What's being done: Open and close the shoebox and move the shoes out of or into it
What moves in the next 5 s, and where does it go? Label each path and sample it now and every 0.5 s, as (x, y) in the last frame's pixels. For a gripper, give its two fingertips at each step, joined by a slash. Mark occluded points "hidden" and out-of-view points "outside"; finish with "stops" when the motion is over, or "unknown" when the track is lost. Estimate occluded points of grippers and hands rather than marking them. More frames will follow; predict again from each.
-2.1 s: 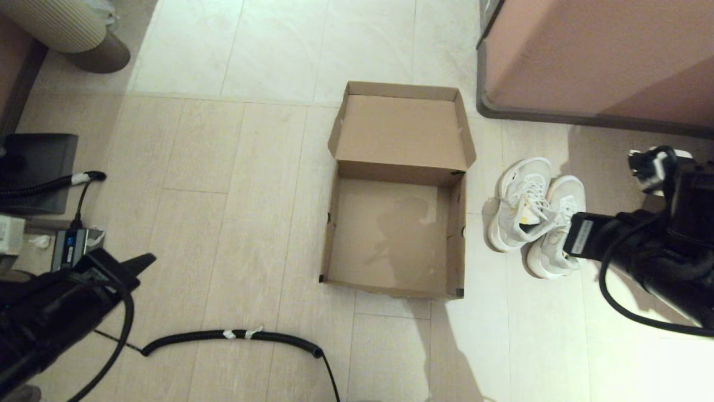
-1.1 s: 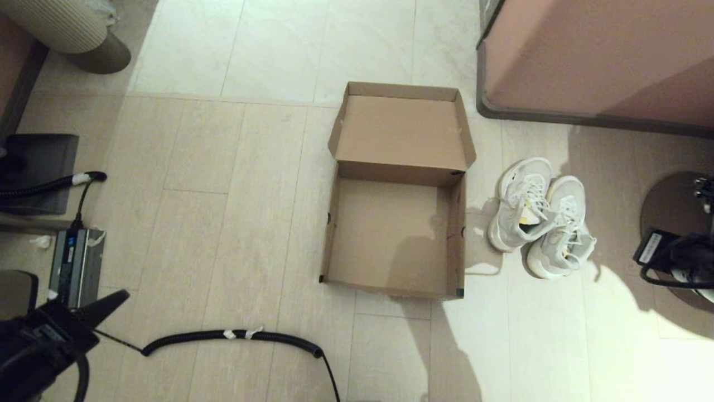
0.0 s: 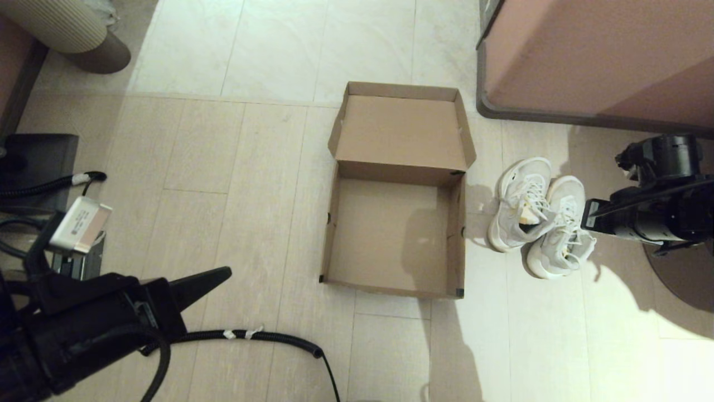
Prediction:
white sneaker: (560, 228) (560, 228) (560, 228) (560, 228) (560, 228) (560, 228) (560, 228) (557, 228) (559, 229) (575, 227) (569, 226)
robot's left gripper: (221, 271)/(222, 271) (225, 252)/(226, 252) (232, 248)/(233, 248) (250, 238)/(252, 237) (252, 252)/(254, 252) (251, 258)/(252, 258) (250, 265)/(252, 264) (241, 267)/(242, 266) (231, 261)/(232, 260) (228, 261)/(230, 261) (218, 260)/(220, 259)
robot's right gripper: (590, 221)/(592, 221) (565, 207)/(567, 207) (564, 207)/(566, 208) (548, 207)/(567, 213) (546, 203)/(580, 218) (539, 212)/(576, 232) (529, 215)/(565, 236) (533, 222)/(555, 236) (547, 225)/(554, 229) (560, 213)/(568, 218) (550, 219)/(558, 222)

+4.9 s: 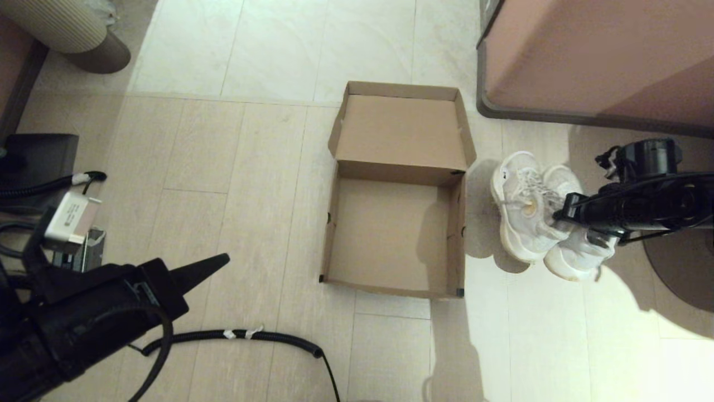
white sneaker with yellow tag: (527, 208) (519, 215) (559, 205) (531, 200) (456, 209) (417, 206) (389, 215) (370, 224) (364, 234) stops
white sneaker: (575, 223) (564, 231) (602, 231) (580, 223) (512, 221) (472, 216) (439, 225) (414, 233) (405, 239) stops
robot's left gripper: (219, 259)/(220, 259) (221, 253)/(222, 252) (219, 251)/(220, 251) (222, 248)/(224, 247) (235, 246)/(237, 245) (246, 245)/(247, 244) (246, 242)/(247, 242) (239, 245)/(240, 245) (235, 249)/(236, 249) stops
robot's right gripper: (556, 213)/(564, 216) (541, 218)/(548, 220) (586, 214)/(594, 219) (565, 200)/(573, 204) (490, 206)/(499, 209) (452, 202)/(461, 204) (413, 214)/(422, 216) (389, 222)/(397, 224) (382, 236)/(390, 237) (378, 239)/(398, 242) (397, 245)/(431, 249)

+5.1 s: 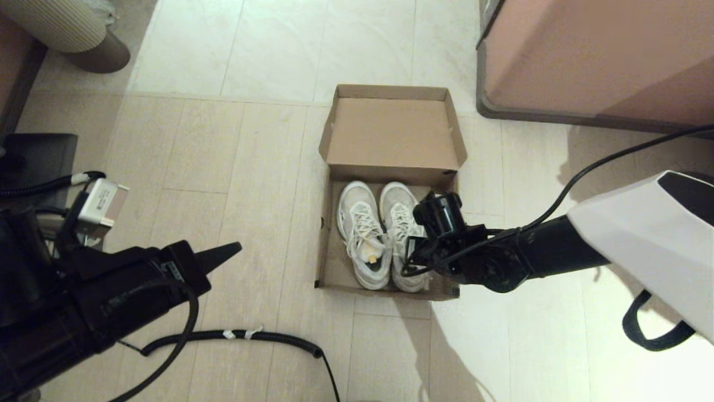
brown cardboard shoebox with hinged lid: (390, 192) (390, 192) (390, 192) (391, 193) (398, 209) (398, 209) (398, 209) (398, 209) (398, 209) (396, 211) (390, 214)
white sneaker with yellow tag: (364, 236) (364, 236) (364, 236) (364, 236) (367, 247) (367, 247) (367, 247) (367, 247) (367, 247) (366, 251) (364, 258)
white sneaker: (405, 237) (405, 237) (405, 237) (405, 238) (408, 252) (408, 252) (408, 252) (408, 252) (408, 252) (407, 255) (406, 258)
robot's left gripper: (232, 249)/(233, 248) (240, 233)/(241, 233) (243, 231)/(244, 230) (229, 228)/(230, 228) (226, 229)/(227, 228) (226, 228)/(228, 227) (222, 226)/(224, 226) (216, 228)/(217, 228) (205, 229)/(207, 228) (195, 231)/(197, 230) (196, 235)/(197, 235)
robot's right gripper: (405, 245)/(435, 248) (433, 263)/(434, 263) (432, 281)/(434, 281) (432, 295)/(433, 295) (441, 318)/(443, 318) (413, 265)/(415, 264) (345, 240)/(347, 240) (325, 273)/(326, 273) (324, 289)/(325, 288) (330, 300)/(331, 299) (328, 316)/(329, 315)

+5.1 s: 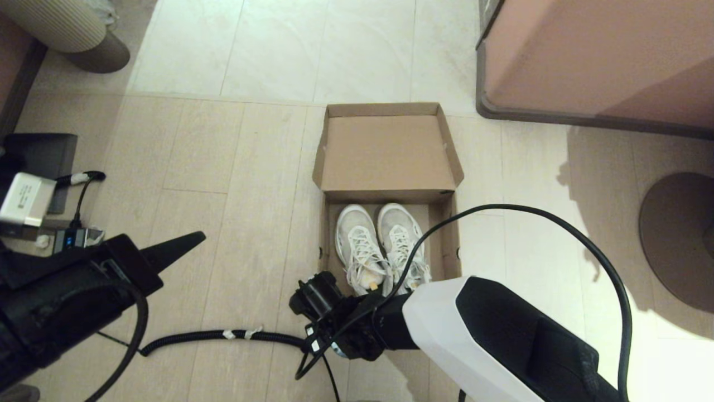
brown cardboard shoebox with hinged lid: (388, 214) (388, 214) (388, 214) (388, 214) (388, 214) (388, 214) (387, 217) (385, 220) (384, 223) (384, 227) (384, 229)
white sneaker with yellow tag: (364, 260) (364, 260) (364, 260) (364, 260) (364, 260) (364, 260) (361, 262) (359, 264) (356, 266) stops
white sneaker: (406, 259) (406, 259) (406, 259) (406, 259) (406, 259) (406, 259) (404, 262) (401, 265) (399, 268) (397, 272) (396, 275)
robot's left gripper: (196, 238)/(197, 238) (208, 227)/(210, 226) (263, 180)/(264, 179) (284, 162)/(284, 161) (300, 165)/(300, 165) (308, 173)/(309, 172) (313, 176)/(313, 175) (315, 177)/(316, 176) (315, 193)/(316, 192) (312, 212)/(313, 212) (313, 221)/(313, 220)
robot's right gripper: (327, 322)/(328, 322) (337, 294)/(338, 294) (420, 214)/(421, 214) (486, 177)/(487, 177) (485, 166)/(486, 167) (467, 168)/(468, 169) (451, 183)/(452, 184) (443, 181)/(443, 182) (444, 199)/(444, 200) (456, 210)/(457, 211) (476, 203)/(476, 203)

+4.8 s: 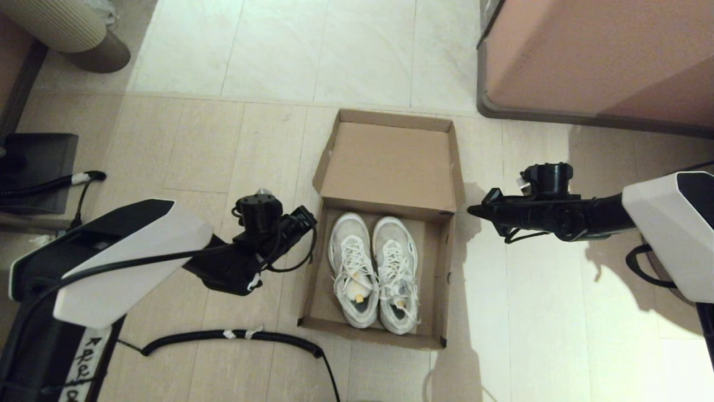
brown cardboard shoebox with hinged lid: (384, 229) (385, 229) (396, 234) (398, 235) (396, 235) (395, 234) (392, 234) (389, 236) (385, 239) (382, 241) (382, 243)
white sneaker with yellow tag: (353, 270) (353, 271) (365, 275) (367, 276) (366, 276) (366, 277) (364, 278) (362, 280) (359, 282) (356, 285) (354, 287)
white sneaker: (396, 275) (397, 275) (407, 280) (409, 281) (408, 280) (408, 280) (407, 279) (405, 281) (402, 283) (399, 285) (397, 289)
robot's left gripper: (312, 219)/(313, 218) (313, 223)/(314, 223) (323, 236)/(324, 235) (326, 241)/(327, 240) (325, 234)/(326, 233) (325, 230)/(326, 229) (326, 229)/(327, 229) (327, 228)/(328, 227) (329, 230)/(330, 229) (333, 240)/(334, 239) (333, 248)/(334, 247)
robot's right gripper: (470, 206)/(470, 207) (477, 199)/(478, 200) (477, 192)/(477, 193) (480, 184)/(480, 185) (468, 180)/(468, 181) (461, 188)/(461, 189) (459, 187)/(459, 188) (454, 192)/(454, 193) (442, 204)/(442, 205) (436, 214)/(436, 215) (445, 220)/(445, 221)

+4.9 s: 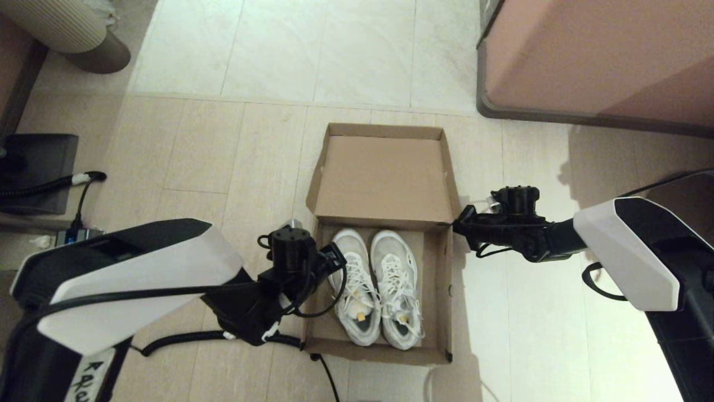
brown cardboard shoebox with hinged lid: (382, 243) (382, 243) (382, 243) (381, 243) (383, 232) (388, 216) (392, 216) (395, 216) (398, 218) stops
robot's left gripper: (335, 253)/(336, 252) (292, 214)/(294, 214) (299, 220)/(300, 219) (306, 233)/(307, 233) (313, 239)/(314, 238) (320, 243)/(321, 242) stops
robot's right gripper: (442, 221)/(443, 222) (453, 206)/(454, 207) (447, 199)/(447, 200) (443, 191)/(443, 192) (440, 191)/(440, 192) (439, 189)/(439, 190) (449, 176)/(448, 177) (460, 164)/(459, 165) (465, 150)/(465, 152) (470, 145)/(469, 147) (467, 144)/(466, 146)

